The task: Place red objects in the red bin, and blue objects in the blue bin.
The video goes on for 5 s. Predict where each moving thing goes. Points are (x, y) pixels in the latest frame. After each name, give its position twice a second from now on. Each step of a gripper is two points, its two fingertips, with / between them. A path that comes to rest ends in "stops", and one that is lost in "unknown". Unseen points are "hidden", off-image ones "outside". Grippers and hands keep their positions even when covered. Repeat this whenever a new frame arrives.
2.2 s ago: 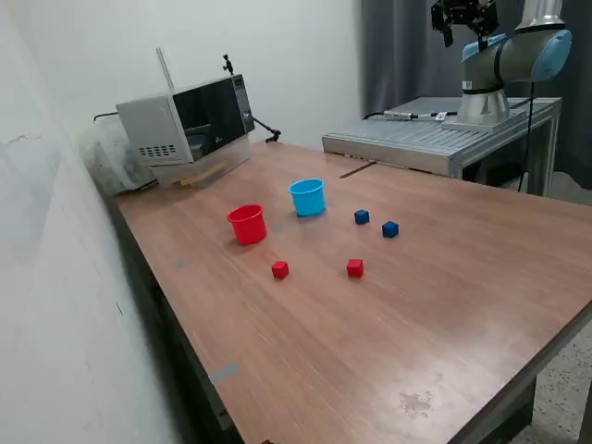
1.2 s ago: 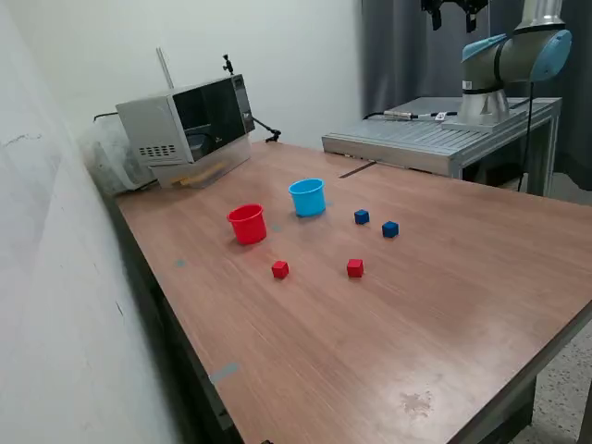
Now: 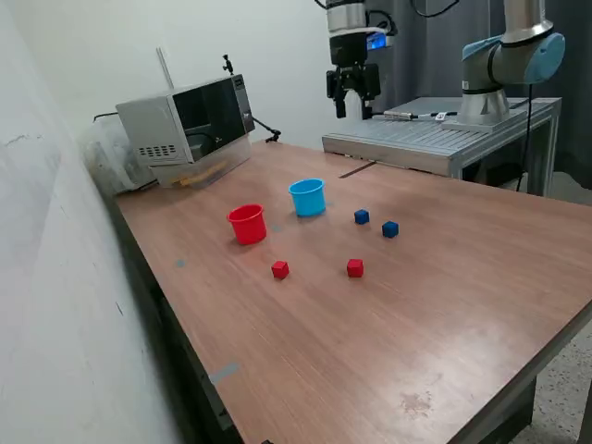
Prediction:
blue cube: (362, 216) (362, 216) (362, 216) (362, 216) (362, 216) (358, 210) (342, 177) (327, 166) (314, 168) (306, 170) hidden
gripper: (345, 116)/(369, 117) (345, 164)/(367, 169) (355, 190)/(375, 199) (358, 205)/(378, 215) (358, 209)/(379, 218) (364, 216)/(364, 216) (349, 182)/(349, 182) (317, 152)/(317, 152) (307, 162)/(307, 162) (308, 171)/(308, 171) (300, 159)/(313, 167)

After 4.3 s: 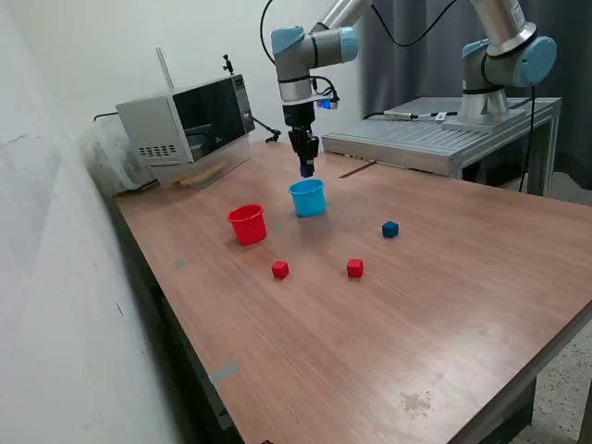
gripper: (309, 171)/(309, 171) (299, 162)/(312, 170) (318, 148)/(335, 155) (372, 141)/(395, 148) (406, 155)/(443, 157) (394, 190)/(431, 193) (382, 204)/(416, 209) (367, 209)/(395, 219) (374, 213)/(404, 223) (381, 214)/(412, 223) (376, 218)/(407, 228)

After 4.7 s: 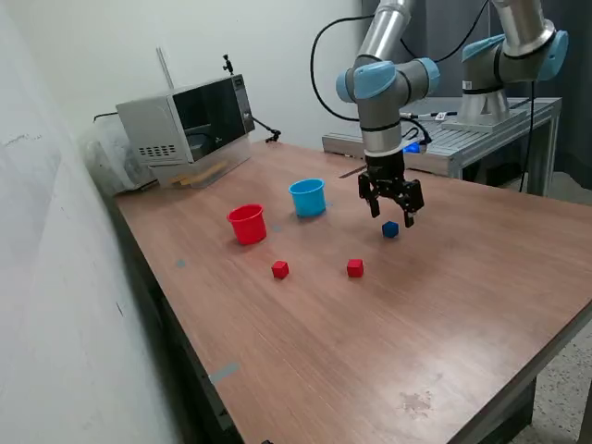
blue cube: (390, 229) (384, 218) (378, 207) (364, 193) (320, 171) (307, 167) (300, 167) hidden hidden hidden hidden
gripper: (379, 217)/(411, 226) (392, 228)/(392, 228) (389, 226)/(389, 226) (366, 190)/(366, 190) (321, 170)/(321, 170) (305, 164)/(305, 164) (300, 168)/(300, 168) (302, 172)/(302, 172) (300, 157)/(318, 164) (317, 150)/(347, 156) (346, 186)/(390, 188)

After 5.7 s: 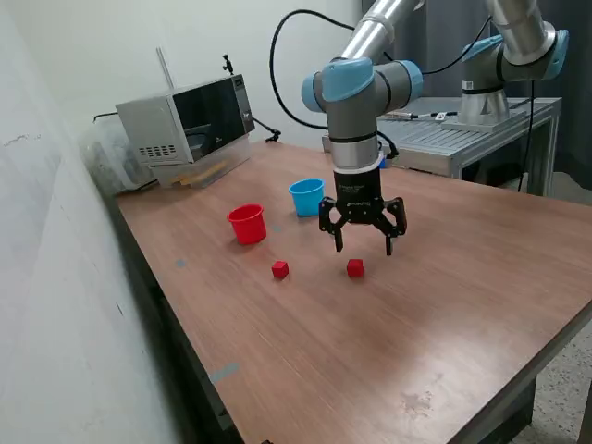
red cube: (355, 268) (355, 268) (354, 268) (349, 262) (335, 224) (294, 184) (253, 175) (233, 191) (235, 201) (237, 203) hidden
gripper: (344, 251)/(390, 255) (332, 262)/(375, 266) (332, 264)/(374, 267) (352, 269)/(352, 269) (338, 224)/(338, 224) (293, 179)/(293, 179) (250, 173)/(250, 173) (232, 195)/(232, 195) (235, 204)/(235, 204) (240, 204)/(240, 204) (242, 192)/(257, 205)

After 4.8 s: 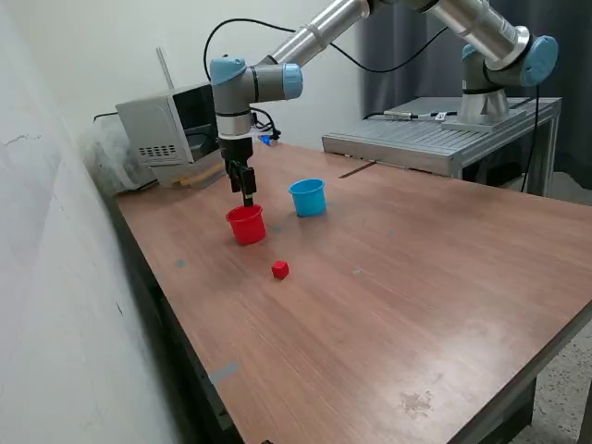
red cube: (280, 269) (280, 269) (280, 269) (280, 269) (280, 269) (280, 269) (281, 269) (284, 267) (264, 214) (253, 184) (249, 190)
gripper: (237, 192)/(249, 206) (252, 194)/(276, 206) (249, 201)/(278, 209) (252, 233)/(284, 240) (263, 250)/(296, 256) (273, 261)/(308, 266) (272, 263)/(307, 269) (288, 269)/(288, 269) (267, 217)/(267, 217) (255, 186)/(255, 186) (254, 188)/(254, 188)

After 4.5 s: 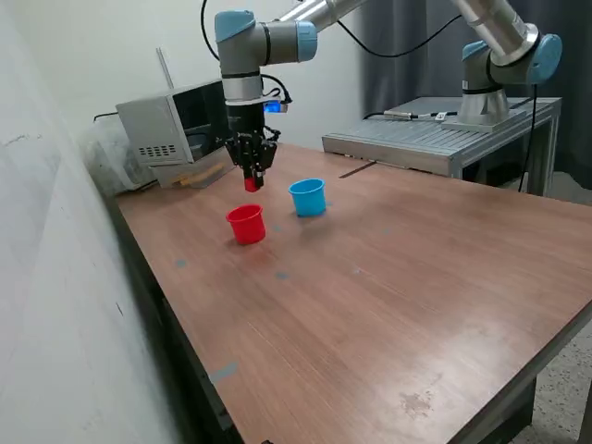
red cube: (253, 184) (249, 190) (246, 196) hidden hidden hidden hidden hidden hidden hidden hidden
gripper: (255, 186)/(255, 186) (254, 188)/(254, 188) (248, 198)/(248, 198) (247, 201)/(247, 201) (238, 184)/(258, 192) (276, 133)/(298, 139) (339, 87)/(363, 90) (384, 68)/(411, 70) (420, 63)/(451, 63) stops

